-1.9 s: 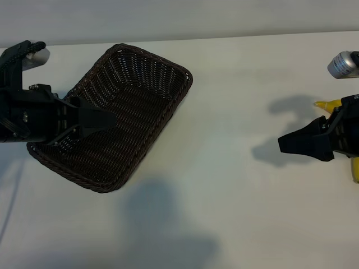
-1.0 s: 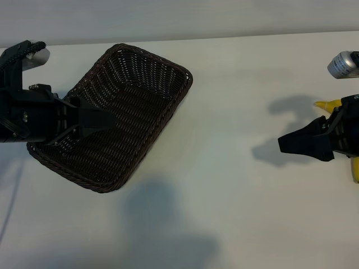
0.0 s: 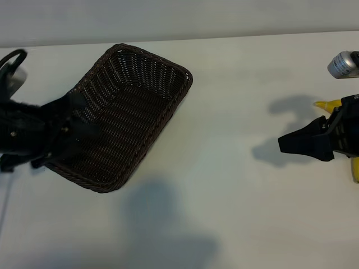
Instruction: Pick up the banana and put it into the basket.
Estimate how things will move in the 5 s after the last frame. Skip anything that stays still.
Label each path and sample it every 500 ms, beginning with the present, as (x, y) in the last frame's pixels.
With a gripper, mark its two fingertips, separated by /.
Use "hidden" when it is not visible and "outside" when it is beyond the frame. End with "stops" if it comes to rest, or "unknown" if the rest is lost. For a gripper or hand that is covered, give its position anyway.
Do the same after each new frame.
dark brown wicker basket: (113, 118) (113, 118) (113, 118) (113, 118) (113, 118) (115, 116) (115, 113) (120, 107) (144, 92) (162, 99) (182, 115)
robot's left gripper: (76, 147)/(95, 131) (55, 167)/(73, 145) (46, 184)/(67, 163) (56, 183)/(75, 162) (64, 184)/(80, 163) (71, 177)/(77, 169) (72, 175)/(77, 168) (70, 162)/(75, 155) (78, 133)/(84, 128) (89, 105)/(96, 103) (120, 113)/(127, 113)

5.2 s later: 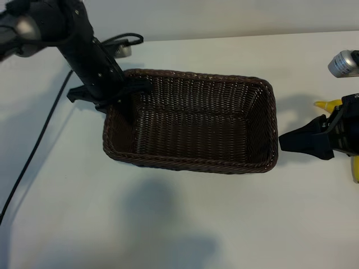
robot's left gripper: (126, 119)/(133, 119) (131, 124)/(137, 124) (126, 129)/(141, 128) (119, 130)/(142, 128) (99, 108)/(124, 108) (31, 71)/(60, 76) outside/(19, 71) outside outside outside outside

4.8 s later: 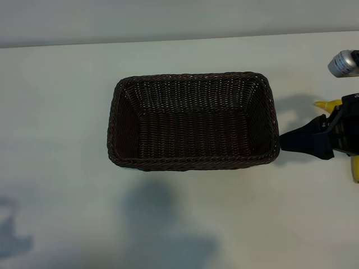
yellow banana: (352, 131) (352, 131) (352, 131) (352, 131) (352, 131) (352, 131) (352, 131) (348, 134) (349, 136) (353, 102) (332, 91)
robot's right gripper: (285, 143)/(302, 137) (286, 136)/(304, 131) (305, 92)/(328, 90) (351, 103)/outside (346, 121)/outside (357, 126)/outside (356, 124)/outside (346, 137)/outside (348, 141)/outside outside (337, 96)/(357, 92)

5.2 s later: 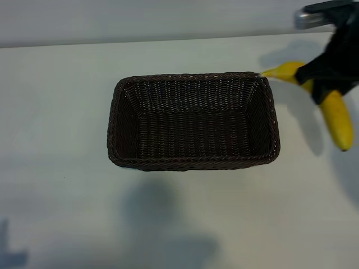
yellow banana: (320, 95) (253, 108) (223, 101) (191, 99) (191, 111) (186, 134) stops
robot's right gripper: (316, 100)/(335, 94) (251, 113)/(268, 102) (224, 107)/(236, 91) (191, 101)/(202, 85) (193, 118)/(202, 102) (194, 125)/(208, 103) (194, 104)/(212, 83) (250, 72)/(274, 59) (328, 64)/(357, 62) outside outside

